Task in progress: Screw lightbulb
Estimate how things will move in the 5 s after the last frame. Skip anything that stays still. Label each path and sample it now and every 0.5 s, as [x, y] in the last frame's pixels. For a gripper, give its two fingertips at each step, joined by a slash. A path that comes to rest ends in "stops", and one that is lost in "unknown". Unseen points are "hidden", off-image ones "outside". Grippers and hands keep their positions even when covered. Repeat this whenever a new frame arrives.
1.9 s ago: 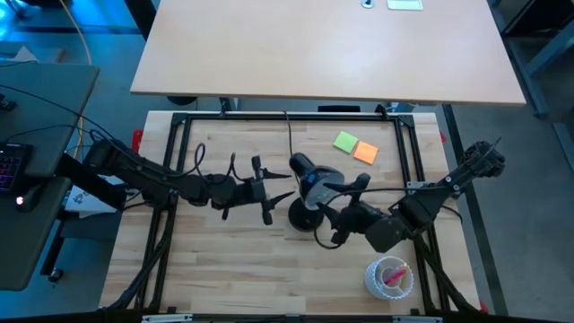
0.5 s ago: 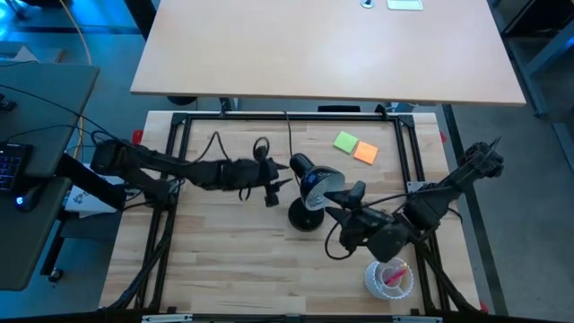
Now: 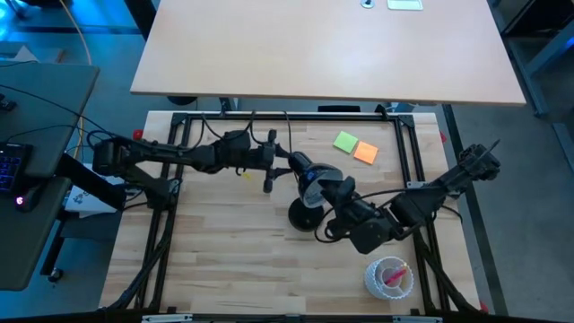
white light bulb: [319, 186] [318, 183] [317, 179] [317, 177] [316, 176] [313, 175] [312, 176] [312, 176] [313, 177] [314, 182] [315, 183]
robot's left gripper: [299, 159]/[299, 169] [299, 161]/[299, 171] [296, 160]/[297, 169] [281, 149]/[282, 157] [286, 139]/[287, 148] [288, 150]/[289, 159] [282, 151]/[284, 160] [286, 152]/[285, 161] [289, 157]/[288, 166] [289, 163]/[288, 173] [289, 166]/[288, 176]
robot's right gripper: [321, 190]/[319, 181] [312, 186]/[318, 170] [310, 181]/[321, 164] [322, 180]/[320, 170] [316, 177]/[314, 165] [308, 174]/[318, 158] [316, 182]/[326, 164] [317, 189]/[312, 181] [309, 177]/[306, 167] [300, 182]/[309, 164] [307, 204]/[311, 187]

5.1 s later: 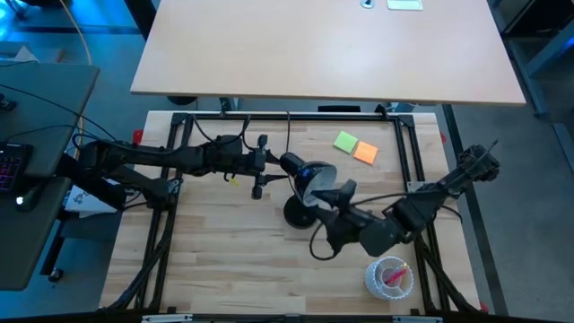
black desk lamp: [306, 189] [306, 189] [306, 189] [309, 188] [312, 188] [315, 188] [316, 187] stops
white light bulb: [315, 183] [315, 183] [315, 183] [317, 181] [320, 182] [323, 183] [325, 182] stops
robot's right gripper: [310, 206]/[311, 192] [310, 193]/[310, 179] [309, 185]/[310, 168] [301, 183]/[309, 163] [298, 183]/[312, 163] [310, 199]/[314, 181] [322, 185]/[320, 174] [312, 180]/[320, 160] [313, 178]/[328, 161] [327, 191]/[330, 173] [326, 179]/[322, 166]

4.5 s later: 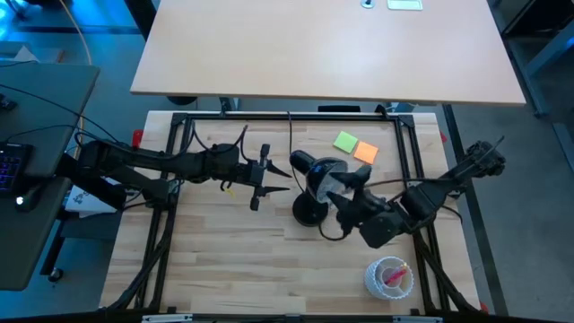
robot's left gripper: [291, 177]/[290, 187] [297, 167]/[297, 177] [299, 165]/[298, 176] [294, 163]/[295, 172] [309, 168]/[310, 177] [313, 172]/[314, 176] [312, 179]/[312, 180] stops
robot's right gripper: [327, 191]/[330, 173] [326, 179]/[322, 166] [313, 176]/[324, 156] [324, 188]/[333, 167] [326, 190]/[332, 169] [332, 198]/[336, 181] [328, 201]/[323, 191] [320, 187]/[317, 176] [312, 181]/[321, 166] [312, 185]/[324, 168] [324, 191]/[326, 176]

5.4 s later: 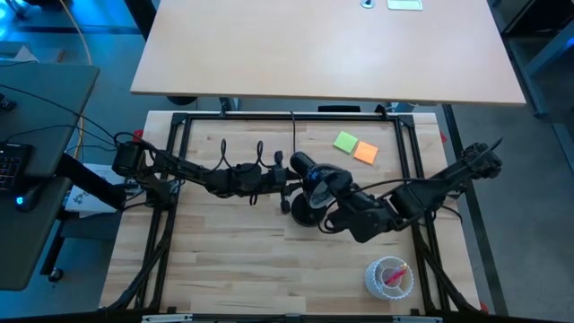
black desk lamp: [316, 188] [316, 188] [314, 188] [300, 175] [297, 171] stops
white light bulb: [324, 186] [324, 186] [322, 185] [309, 170] [304, 165] [304, 165] [304, 165] [304, 165] [304, 164] [303, 161] [303, 158]
robot's left gripper: [310, 180]/[311, 182] [310, 180]/[311, 182] [309, 179]/[309, 181] [295, 166]/[295, 168] [287, 159]/[289, 169] [277, 172]/[280, 180] [273, 172]/[278, 180] [268, 174]/[273, 183] [267, 161]/[273, 170] [272, 159]/[277, 169] [275, 163]/[279, 173]
robot's right gripper: [324, 183]/[319, 174] [317, 186]/[323, 168] [319, 191]/[331, 173] [327, 206]/[338, 186] [333, 207]/[344, 188] [330, 232]/[336, 212] [312, 217]/[319, 197] [307, 193]/[316, 175] [304, 184]/[316, 166] [296, 171]/[309, 154] [291, 160]/[303, 144]

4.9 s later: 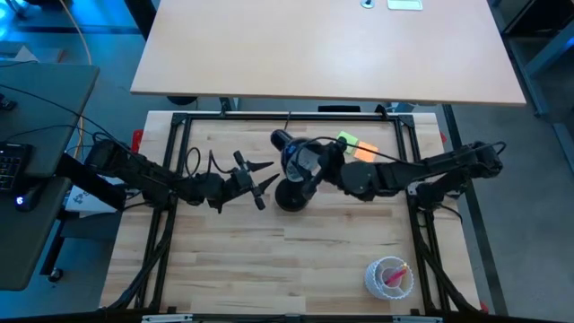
white light bulb: [303, 159] [303, 154] [302, 156] [302, 156] [303, 153] [303, 151] stops
robot's right gripper: [292, 161]/[304, 146] [294, 161]/[301, 143] [303, 159]/[299, 150] [301, 168]/[312, 150] [293, 155]/[306, 141] [293, 157]/[300, 138] [302, 164]/[303, 150] [295, 155]/[307, 141] [292, 151]/[300, 133] [301, 153]/[300, 140] [297, 153]/[310, 139]

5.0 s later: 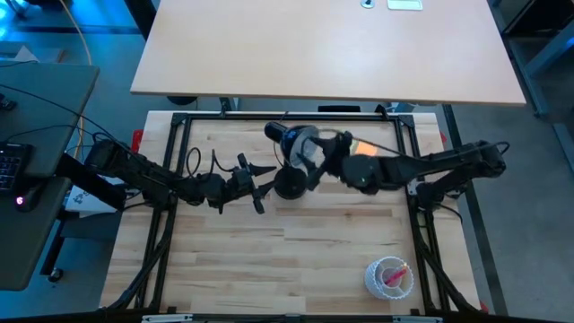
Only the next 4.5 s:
robot's right gripper: [297, 153]/[310, 139] [292, 146]/[302, 133] [296, 149]/[298, 131] [302, 159]/[307, 141] [295, 146]/[307, 134] [294, 143]/[303, 125] [304, 148]/[303, 133] [301, 146]/[313, 131] [294, 139]/[304, 129] [295, 143]/[302, 124]

